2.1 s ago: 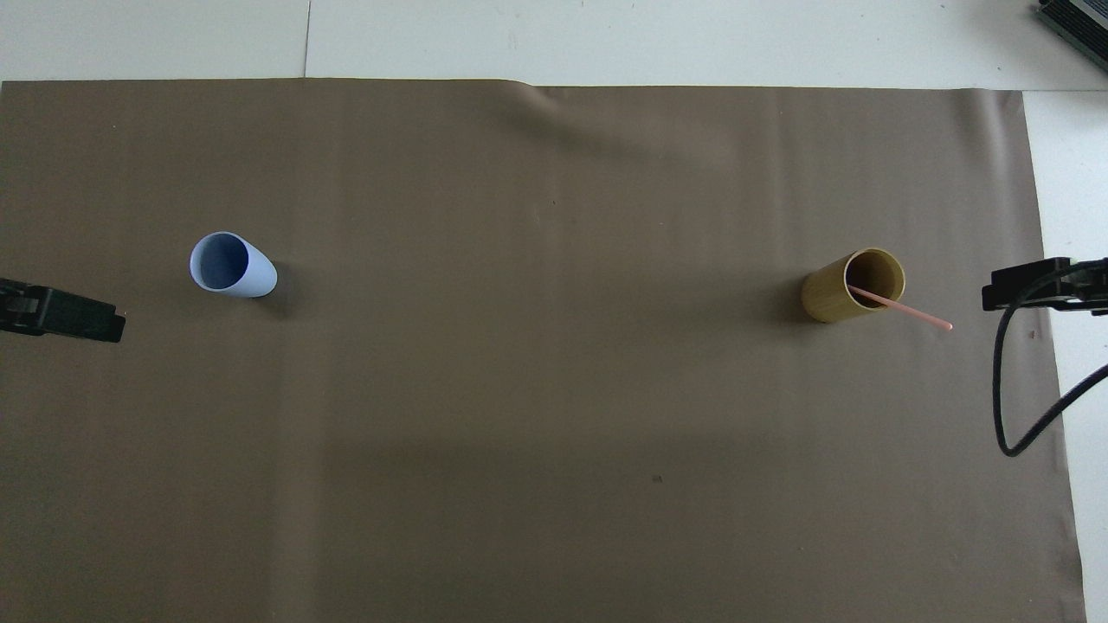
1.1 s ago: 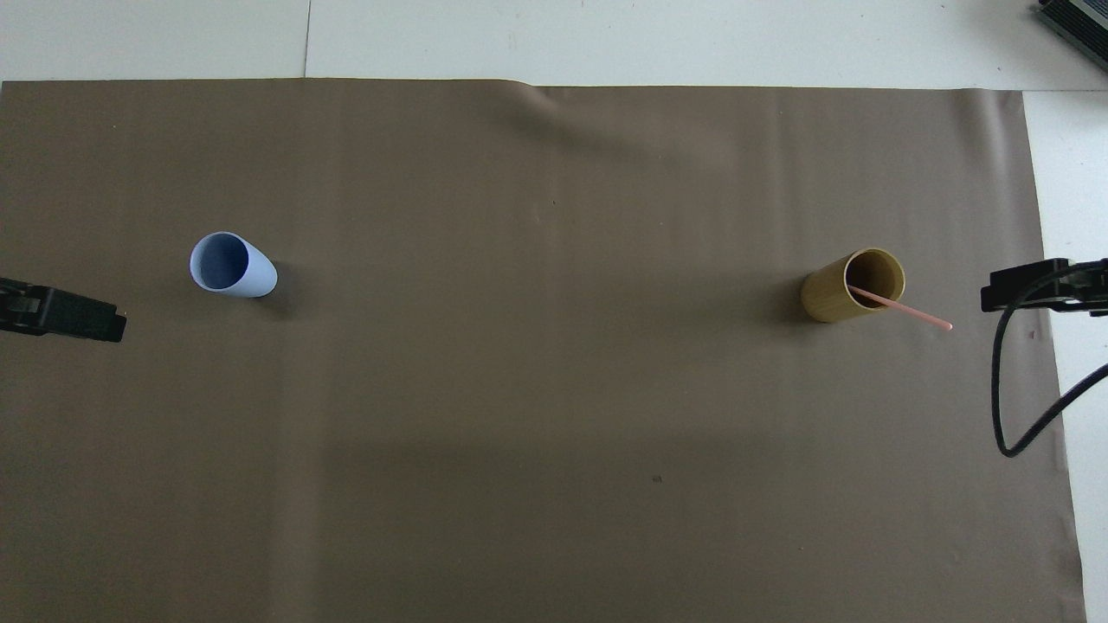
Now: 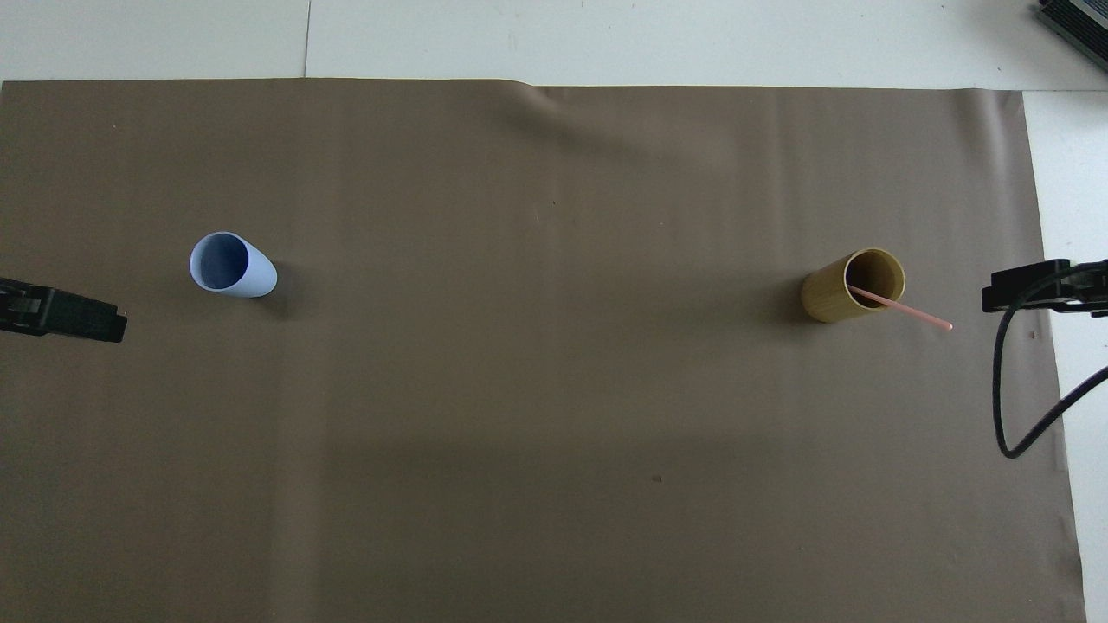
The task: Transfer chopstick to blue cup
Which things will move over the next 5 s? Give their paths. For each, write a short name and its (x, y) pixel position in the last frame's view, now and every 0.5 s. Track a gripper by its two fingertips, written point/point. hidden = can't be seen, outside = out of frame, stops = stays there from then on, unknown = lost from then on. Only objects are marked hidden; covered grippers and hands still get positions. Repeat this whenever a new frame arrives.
blue cup: (234, 265) (234, 265) (234, 265) (234, 265) (234, 265) (234, 265) (234, 265) (237, 266) (328, 267) (438, 297) (540, 339)
robot's left gripper: (114, 328)/(10, 313) (114, 328)/(10, 313) (116, 305)/(11, 290) (161, 253)/(69, 242) (195, 253)/(118, 246) (216, 258)/(148, 254) (227, 267)/(183, 267) (213, 267)/(210, 267) (299, 263)/(296, 263) (440, 299)/(437, 299) (521, 343)/(517, 344)

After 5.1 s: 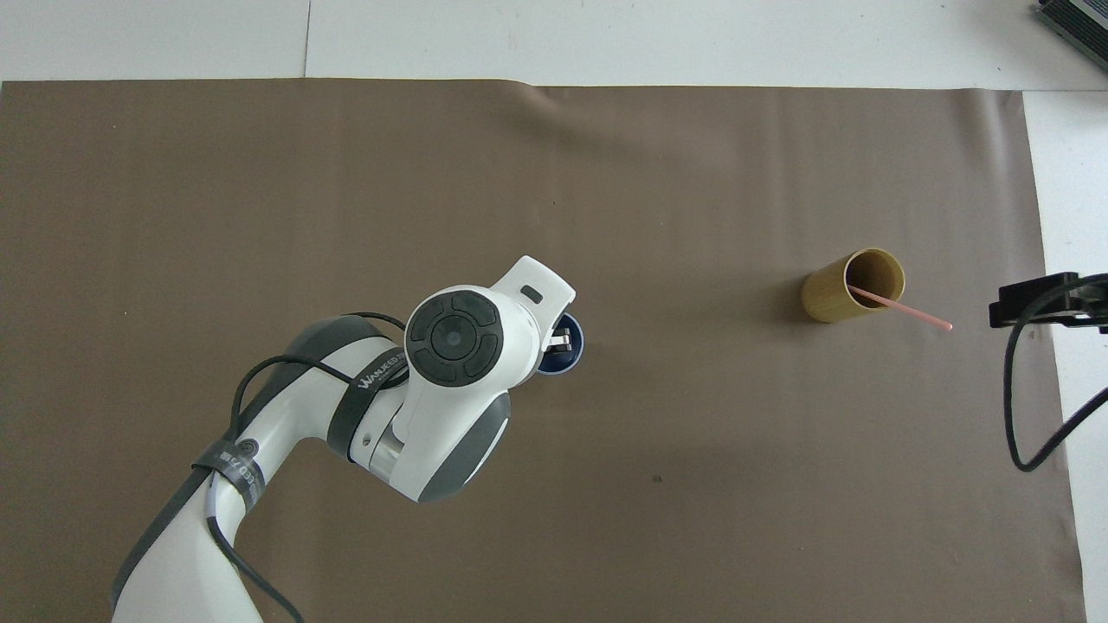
blue cup: (554, 344) (571, 363) stops
robot's left gripper: (526, 347)/(523, 348) (544, 367)/(540, 367) (560, 345)/(510, 350) (428, 326)/(353, 323) (252, 284)/(168, 274) (130, 280)/(24, 267) (124, 309)/(18, 296) (118, 311)/(11, 299) (118, 311)/(11, 299) (84, 308)/outside (67, 310)/outside
robot's right gripper: (1099, 322)/(997, 316) (1099, 322)/(997, 316) (1099, 322)/(997, 316) (1099, 322)/(997, 316) (1095, 328)/(994, 323) (1061, 307)/(969, 334) (986, 300)/(922, 347) (945, 289)/(896, 337) (952, 301)/(911, 349) (934, 330)/(926, 340) (935, 336)/(932, 339)

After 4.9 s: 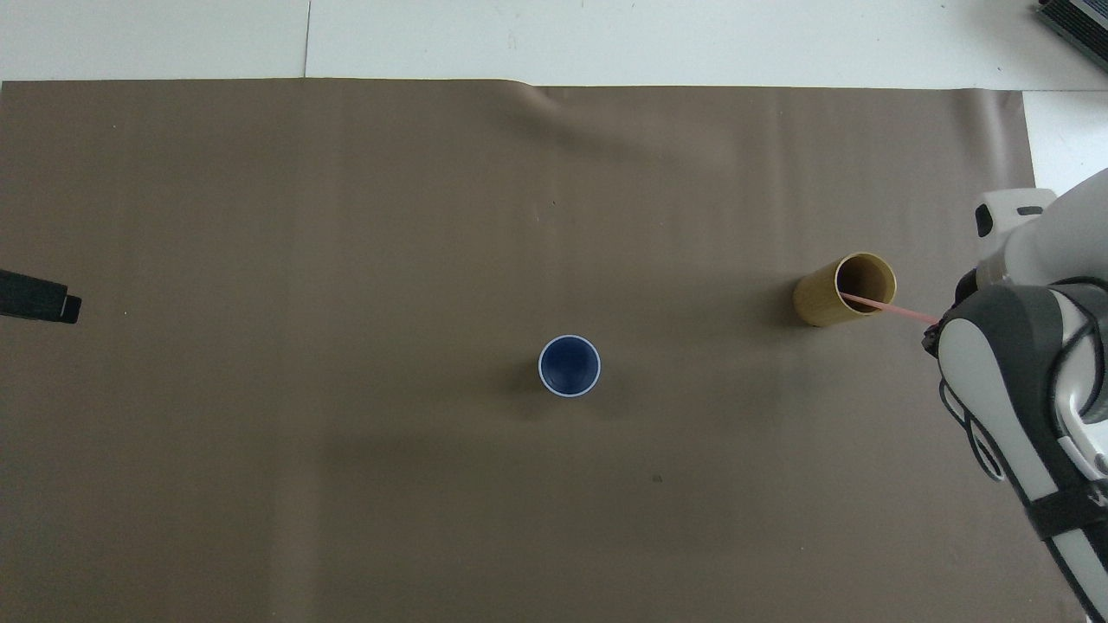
pink chopstick: (888, 306) (911, 311) (969, 322) (956, 335) (807, 371) (662, 389) (596, 391) (586, 389) (567, 367) (544, 347) (544, 348)
robot's right gripper: (932, 334)/(930, 337) (954, 336)/(951, 339) (1064, 364)/(1061, 367) (1039, 372)/(1035, 376) (866, 407)/(861, 411) (698, 461)/(694, 463) (612, 471)/(607, 473) (610, 462)/(606, 464) (612, 453)/(577, 465) (647, 427)/(567, 454) (784, 334)/(691, 346)

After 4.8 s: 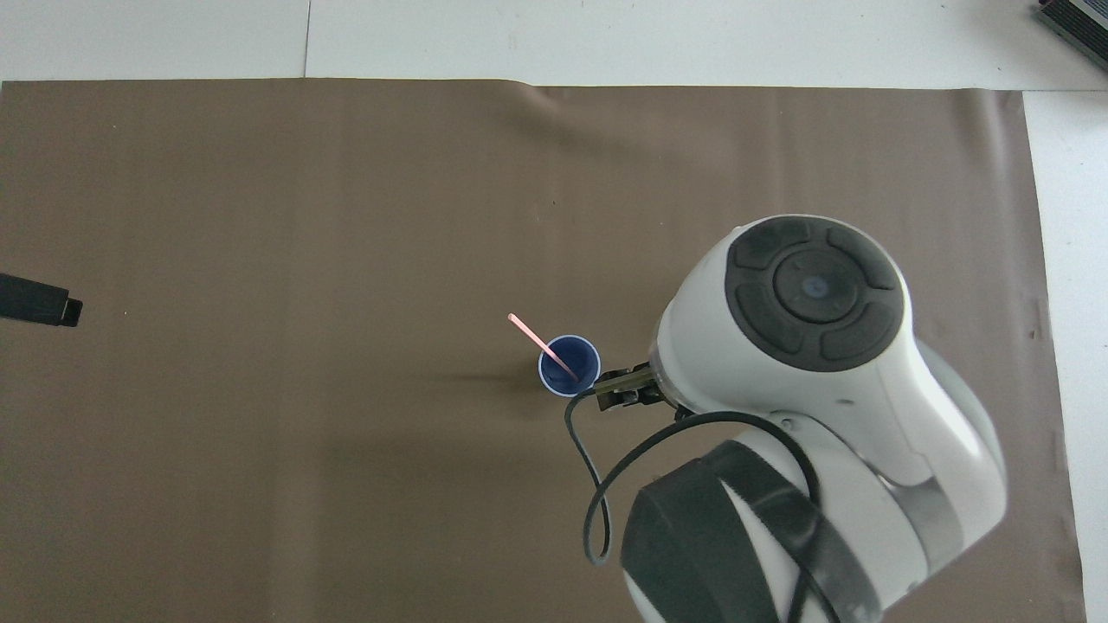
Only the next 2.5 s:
robot's right gripper: (717, 370)/(630, 390) (859, 301)/(760, 303) (1019, 310)/(905, 295) outside/(1032, 324) (1091, 308)/(984, 306) (1102, 309)/(995, 307)

